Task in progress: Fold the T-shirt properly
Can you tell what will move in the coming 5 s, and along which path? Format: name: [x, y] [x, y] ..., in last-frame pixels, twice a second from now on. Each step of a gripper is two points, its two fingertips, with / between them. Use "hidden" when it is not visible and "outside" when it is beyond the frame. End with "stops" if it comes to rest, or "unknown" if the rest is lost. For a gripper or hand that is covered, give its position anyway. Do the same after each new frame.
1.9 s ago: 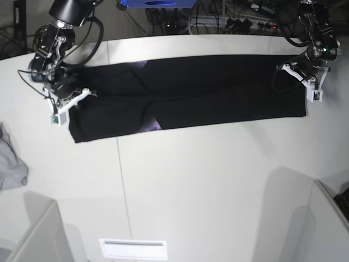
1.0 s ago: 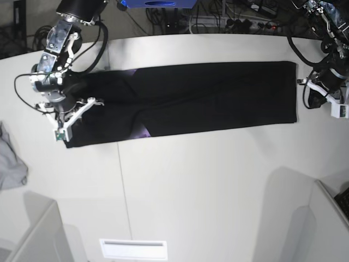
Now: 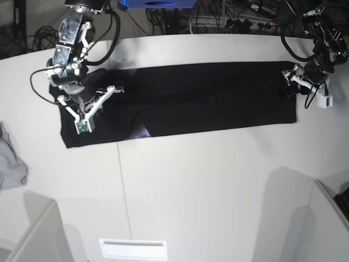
black T-shirt with sun print: [178, 100] [187, 99] [195, 97] [194, 97] [188, 98] [178, 99] [169, 100] [163, 100] stops
robot's left gripper: [299, 93]/[279, 97] [285, 93]/[284, 93] [304, 96]/[303, 96] [299, 98]/[298, 98] [269, 98]/[267, 98] [227, 101]/[225, 101] [203, 104]/[201, 103] [193, 108]/[191, 108] [193, 109]/[192, 109] [194, 104]/[192, 104] [202, 104]/[184, 101]
robot's right gripper: [102, 117]/[101, 117] [102, 115]/[102, 115] [102, 114]/[102, 115] [109, 112]/[109, 112] [109, 111]/[109, 111] [101, 109]/[101, 109] [94, 108]/[94, 108] stops

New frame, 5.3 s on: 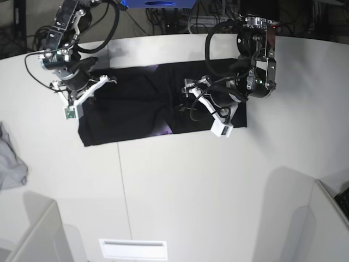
black T-shirt with sun print: [163, 100] [163, 100] [163, 100] [163, 100] [163, 100] [160, 100] [158, 100] [166, 100] [182, 100] [192, 100] [198, 100]
robot's left gripper: [196, 109]/[174, 106] [261, 104]/[261, 104] [287, 93]/[287, 93] [279, 86]/[278, 86] [278, 87]/[278, 87] [266, 97]/[266, 97] [257, 96]/[257, 96] [262, 92]/[262, 92] [276, 84]/[275, 84] [259, 87]/[259, 87] [252, 90]/[252, 90]
robot's right gripper: [95, 106]/[95, 106] [99, 118]/[81, 118] [86, 127]/[64, 122] [99, 116]/[81, 109] [104, 117]/[90, 111] [97, 111]/[95, 111] [96, 113]/[94, 113] [109, 117]/[107, 117] [145, 116]/[143, 116] [166, 114]/[164, 114] [192, 109]/[190, 110]

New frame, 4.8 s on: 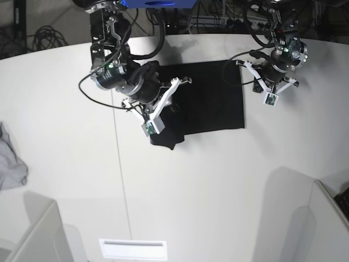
black T-shirt with sun print: [196, 100] [200, 100] [201, 101] [204, 101] [205, 101] [206, 101] stops
robot's left gripper: [252, 90]/[252, 90] [252, 90]/[252, 90] [251, 90]/[251, 90] [252, 89]/[252, 89] [271, 72]/[270, 72] [295, 63]/[295, 63] [301, 61]/[301, 61] [305, 62]/[305, 62] [320, 62]/[320, 62] [318, 63]/[318, 63] [317, 64]/[317, 64]
robot's right gripper: [180, 113]/[178, 114] [195, 109]/[193, 110] [201, 113]/[199, 114] [213, 117]/[211, 117] [213, 117]/[211, 118] [220, 111]/[218, 111] [241, 98]/[224, 105] [262, 73]/[248, 86] [199, 114]/[199, 114] [201, 119]/[201, 119] [242, 118]/[242, 118]

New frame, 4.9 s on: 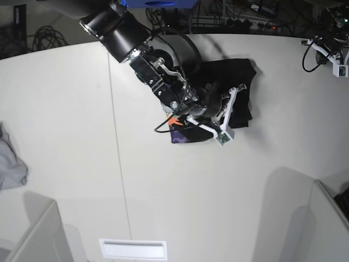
black T-shirt with sun print: [207, 100] [209, 102] [209, 102] [209, 102] [209, 102] [201, 98] [192, 93] [184, 90] [177, 90] [170, 94] [162, 97]
robot's left gripper: [318, 63]/[317, 63] [319, 65]/[315, 65] [294, 84]/[283, 82] [258, 104]/[237, 101] [236, 99]/[227, 99] [233, 97]/[230, 97] [219, 101]/[216, 99] [203, 107]/[201, 104] [191, 116]/[190, 112] [178, 120]/[177, 116] [161, 120]/[162, 116]
robot's right gripper: [234, 115]/[234, 115] [248, 127]/[248, 127] [183, 118]/[183, 118] [126, 112]/[126, 112] [125, 107]/[125, 107] [108, 109]/[108, 109] [73, 99]/[73, 99] [62, 84]/[62, 84] [67, 81]/[67, 81] stops

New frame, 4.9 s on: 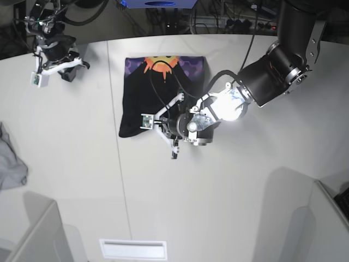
robot's left gripper: [163, 119]/[164, 115] [160, 118]/[161, 114] [156, 127]/[159, 109] [159, 166]/[158, 142] [190, 156]/[190, 156] [199, 93]/[199, 93] [208, 55]/[208, 55] [208, 6]/[208, 5] outside outside outside
robot's right gripper: [68, 83]/[68, 83] [68, 82]/[68, 82] [67, 85]/[67, 85] [67, 84]/[67, 84] [59, 81]/[59, 81] [60, 64]/[60, 64] [66, 29]/[66, 29] outside outside outside outside

